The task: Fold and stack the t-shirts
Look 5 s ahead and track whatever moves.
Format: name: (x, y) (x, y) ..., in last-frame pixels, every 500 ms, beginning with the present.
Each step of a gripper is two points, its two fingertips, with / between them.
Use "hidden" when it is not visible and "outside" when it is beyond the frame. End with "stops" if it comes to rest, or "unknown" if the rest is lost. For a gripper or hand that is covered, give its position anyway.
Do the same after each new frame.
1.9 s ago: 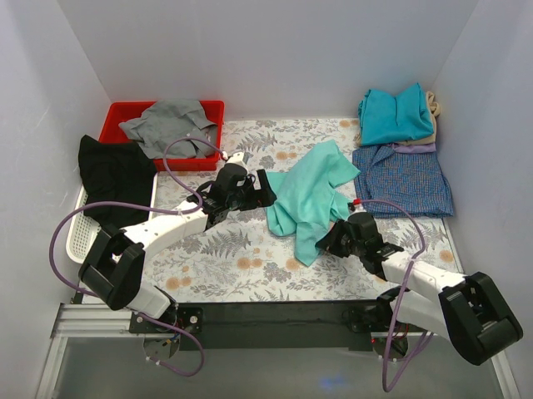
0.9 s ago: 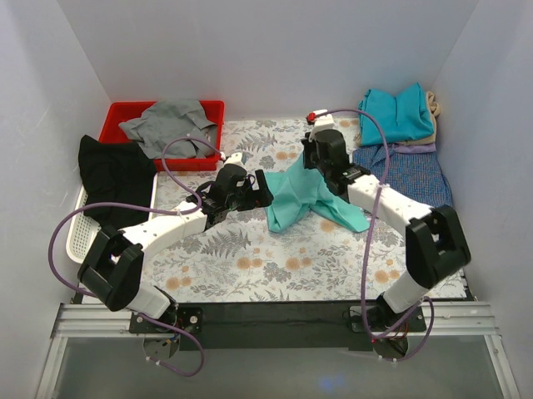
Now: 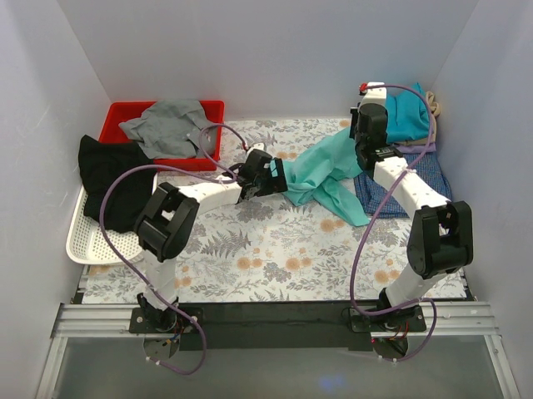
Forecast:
mint green t-shirt: (326, 173) (324, 171) (322, 167) (316, 165) (308, 179) (310, 191) (310, 192) (310, 192) (310, 192) (308, 190) (305, 187)
robot's left gripper: (262, 191)/(286, 186) (271, 179)/(272, 179) (264, 168)/(265, 168) (255, 138)/(257, 138) (260, 160)/(261, 160) (255, 189)/(271, 186) (258, 173)/(274, 168) (256, 184)/(273, 181) (255, 185)/(273, 182) (264, 188)/(265, 187) (261, 170)/(262, 170)
robot's right gripper: (363, 120)/(363, 120) (362, 120)/(362, 120) (371, 111)/(371, 111) (382, 115)/(382, 115) (368, 131)/(368, 131) (358, 139)/(358, 139) stops

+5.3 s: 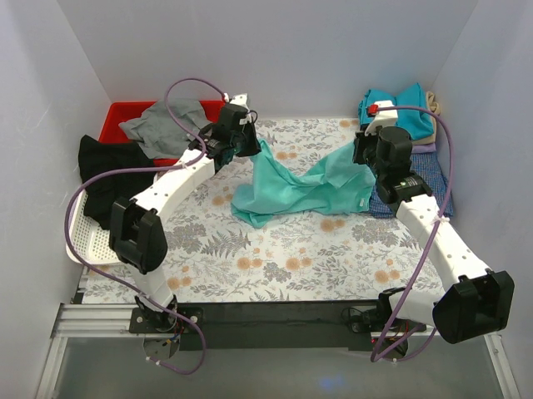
mint green t-shirt: (303, 185) (297, 172) (290, 191) (290, 270) (294, 272) (292, 253) (291, 238) (291, 236) stops
robot's left gripper: (258, 146)/(260, 146) (227, 125)/(229, 124) (179, 148)/(180, 149) (197, 177)/(198, 178) (234, 195)/(235, 195) (237, 177)/(239, 177) (227, 173)/(235, 172) (213, 175)/(221, 172) (218, 173)/(226, 171) (223, 174)/(225, 174) (222, 150)/(223, 150)
robot's right gripper: (356, 140)/(356, 140) (370, 138)/(370, 138) (431, 159)/(431, 159) (425, 172)/(425, 172) (352, 168)/(352, 168) (352, 150)/(352, 150) (353, 136)/(353, 136) (349, 136)/(349, 136) (349, 137)/(349, 137) (350, 139)/(350, 139) (363, 140)/(363, 140)

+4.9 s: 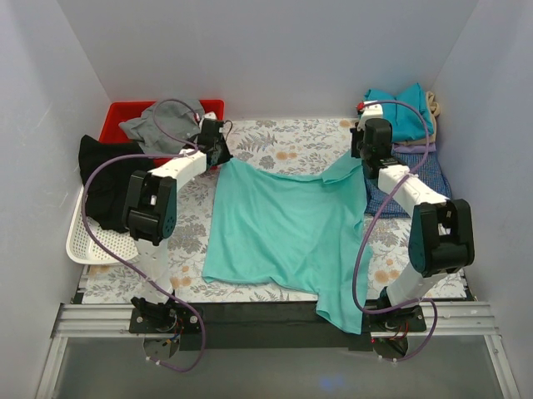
mint green t-shirt: (291, 234) (291, 224) stops
robot's left gripper: (224, 158)/(226, 158) (225, 153)/(229, 152) (223, 143)/(231, 140) (239, 142)/(247, 139) (242, 162)/(250, 159) (241, 160)/(249, 157) (239, 159)/(252, 154) (238, 157)/(253, 152) (238, 152)/(253, 148) (236, 153)/(252, 150) (238, 153)/(244, 152)
robot's right gripper: (358, 141)/(358, 141) (364, 138)/(364, 138) (361, 139)/(361, 139) (361, 139)/(361, 139) (376, 139)/(377, 139) (366, 138)/(372, 139) (334, 161)/(339, 163) (325, 168)/(331, 169) (327, 164)/(327, 164) (329, 158)/(329, 158) (330, 159)/(330, 159)

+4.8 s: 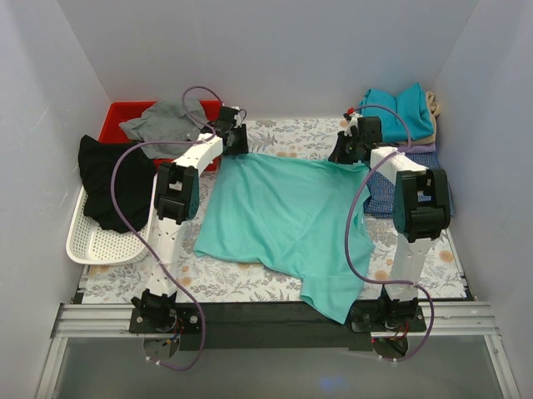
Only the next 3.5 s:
mint green t-shirt: (290, 221) (289, 220) (289, 222) (289, 228) (289, 232) stops
robot's left gripper: (236, 154)/(246, 152) (240, 151)/(242, 151) (240, 161)/(241, 161) (236, 155)/(237, 155) (224, 181)/(226, 181) (219, 187)/(225, 186) (230, 166)/(240, 164) (243, 170)/(253, 168)
robot's right gripper: (330, 159)/(330, 159) (333, 152)/(333, 152) (328, 171)/(328, 171) (325, 184)/(325, 184) (338, 208)/(338, 208) (334, 222)/(339, 222) (345, 192)/(356, 194) (353, 187)/(360, 188)

